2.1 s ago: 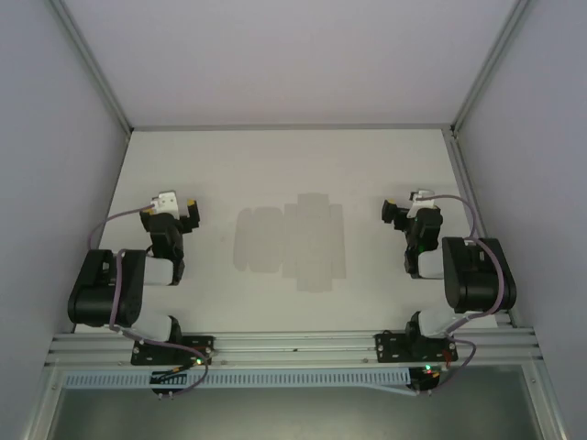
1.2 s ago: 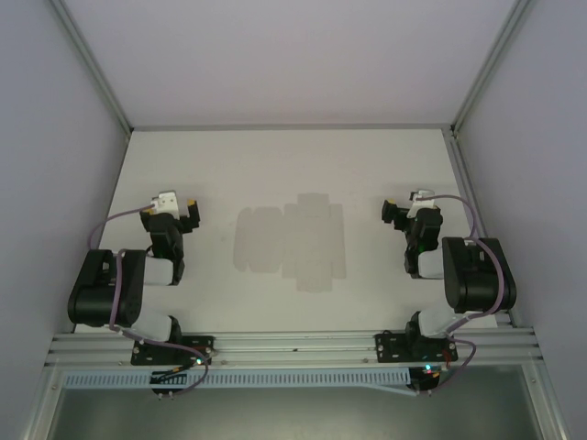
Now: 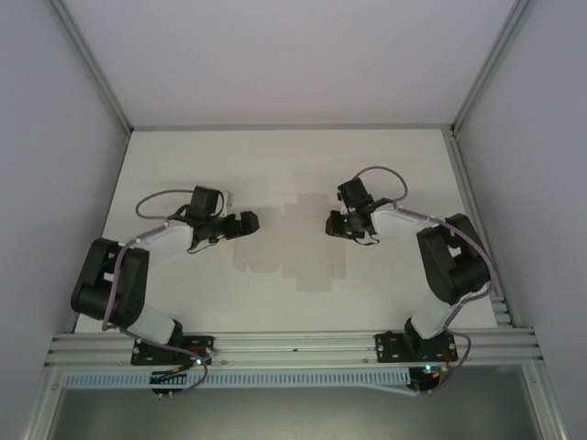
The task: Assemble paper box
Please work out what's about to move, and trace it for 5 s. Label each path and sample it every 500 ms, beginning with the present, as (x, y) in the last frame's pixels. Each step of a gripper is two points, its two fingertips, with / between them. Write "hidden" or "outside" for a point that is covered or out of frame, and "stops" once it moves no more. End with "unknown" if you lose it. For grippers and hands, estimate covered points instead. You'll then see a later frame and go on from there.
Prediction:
white paper box blank: (293, 241) (293, 241) (292, 238) (292, 233) (293, 230) (297, 215) (304, 191) (310, 168) (309, 169) (305, 176) (301, 189)
robot's left gripper: (232, 229)/(257, 222) (238, 235)/(262, 226) (235, 236)/(261, 229) (242, 236)/(261, 228) (260, 217)/(272, 214) (261, 216)/(261, 216) (262, 186)/(262, 186) (254, 175)/(254, 175) (251, 176)/(251, 176) (250, 175)/(250, 175) (244, 200)/(260, 198)
robot's right gripper: (328, 227)/(334, 228) (330, 231)/(334, 232) (329, 229)/(332, 230) (332, 226)/(335, 227) (328, 226)/(330, 227) (328, 229)/(333, 231) (348, 191)/(370, 196) (357, 191)/(368, 193) (361, 173)/(362, 172) (353, 170)/(353, 170) (353, 176)/(353, 176)

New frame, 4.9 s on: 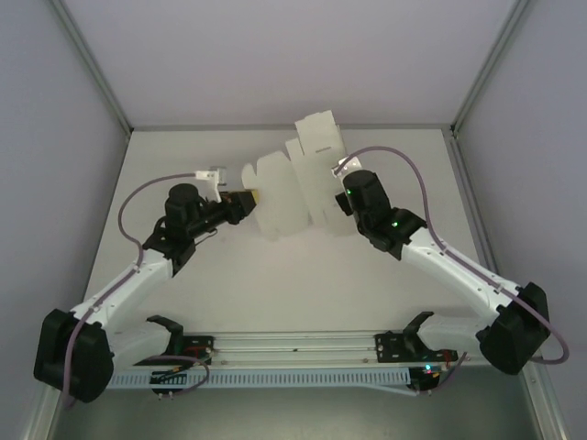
white paper box blank: (303, 181) (295, 217) (306, 243) (308, 244) (311, 247) (310, 248) (306, 246) (303, 243) (297, 237) stops
robot's left gripper: (251, 191)/(257, 192) (226, 200)/(253, 195) (232, 173)/(261, 169) (256, 178)/(282, 179) (269, 183)/(295, 193) (261, 184)/(291, 192) (257, 189)/(287, 198) (268, 187)/(301, 195) (256, 192)/(290, 196) (234, 202)/(258, 204) (261, 201)/(269, 205)
robot's right gripper: (354, 176)/(354, 176) (332, 193)/(333, 193) (327, 202)/(327, 202) (326, 201)/(326, 201) (328, 203)/(328, 203) stops

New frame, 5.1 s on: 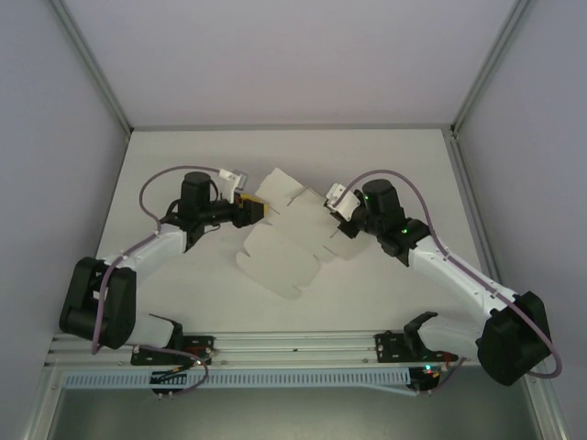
white paper box blank: (299, 235) (301, 232) (301, 238) (302, 244) (305, 249) (305, 250) (311, 246) (316, 248) (320, 249) (323, 249) (325, 253)
robot's left gripper: (262, 201)/(270, 205) (268, 207)/(268, 207) (284, 214)/(284, 214) (291, 226)/(291, 226) (295, 228)/(295, 228) (282, 223)/(292, 227) (235, 197)/(266, 200) (208, 195)/(238, 189) (231, 195)/(258, 191) (247, 201)/(273, 204) (272, 210)/(292, 220)
robot's right gripper: (332, 204)/(332, 204) (335, 202)/(335, 202) (339, 203)/(339, 202) (325, 213)/(325, 213) (320, 217)/(320, 217) (322, 215)/(322, 215) (325, 208)/(325, 208) (324, 213)/(324, 213) (325, 213)/(325, 213) stops

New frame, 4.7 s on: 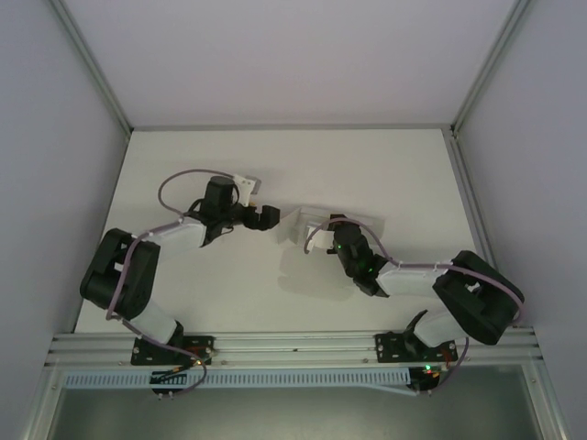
white paper box blank: (325, 249) (325, 255) (325, 262) (327, 265) (328, 265) (328, 265) (323, 249) (316, 244) (312, 231) stops
robot's left gripper: (259, 205)/(281, 211) (279, 213)/(296, 223) (272, 241)/(289, 249) (281, 235)/(295, 245) (291, 233)/(305, 244) (280, 227)/(296, 237) (265, 214)/(282, 222) (253, 199)/(275, 207) (266, 197)/(277, 202) stops
robot's right gripper: (331, 214)/(331, 214) (330, 216)/(330, 216) (327, 226)/(327, 226) (329, 227)/(329, 226) (332, 228)/(332, 228) (333, 228)/(333, 228) (330, 214)/(330, 214) (323, 208)/(323, 208) (315, 194)/(315, 194) (316, 195)/(316, 195) (318, 198)/(318, 198)

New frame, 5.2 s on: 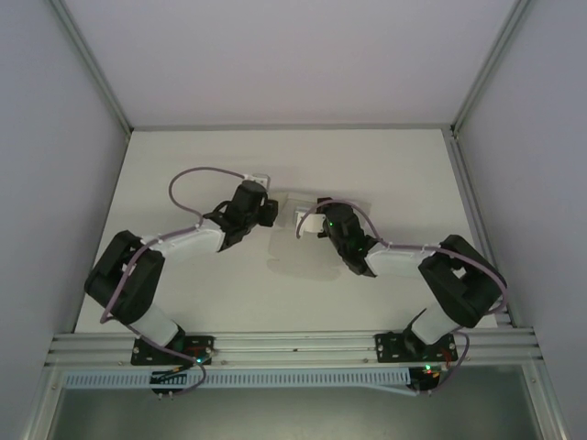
robot's left gripper: (264, 201)/(275, 202) (242, 197)/(260, 197) (239, 199)/(258, 199) (273, 205)/(287, 212) (278, 214)/(292, 222) (282, 215)/(298, 226) (286, 225)/(299, 236) (289, 219)/(301, 227) (294, 212)/(299, 216) (296, 207)/(300, 209) (288, 200)/(297, 207)
robot's right gripper: (319, 198)/(319, 198) (317, 196)/(317, 195) (317, 194)/(317, 194) (317, 197)/(317, 197) (317, 207)/(317, 207) (321, 212)/(321, 212) (322, 214)/(322, 213) (319, 215)/(319, 215) (320, 210)/(320, 210) (322, 205)/(322, 205) (322, 205)/(322, 205)

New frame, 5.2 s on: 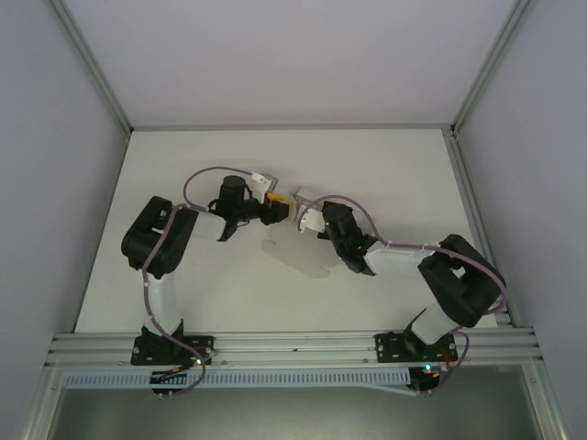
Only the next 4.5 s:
white paper box blank: (312, 231) (311, 233) (312, 240) (311, 250) (312, 248) (315, 247) (318, 248) (318, 249) (316, 248) (310, 243)
robot's left gripper: (286, 198)/(295, 204) (298, 201)/(305, 209) (297, 202)/(305, 209) (286, 196)/(297, 206) (261, 199)/(275, 204) (281, 210)/(291, 219) (286, 216)/(299, 226) (292, 216)/(304, 229) (298, 217)/(304, 224) (303, 209)/(303, 210)
robot's right gripper: (322, 205)/(322, 204) (323, 211)/(323, 210) (320, 218)/(320, 217) (322, 213)/(322, 213) (323, 211)/(323, 211) (322, 208)/(322, 208) (321, 219)/(321, 219) stops

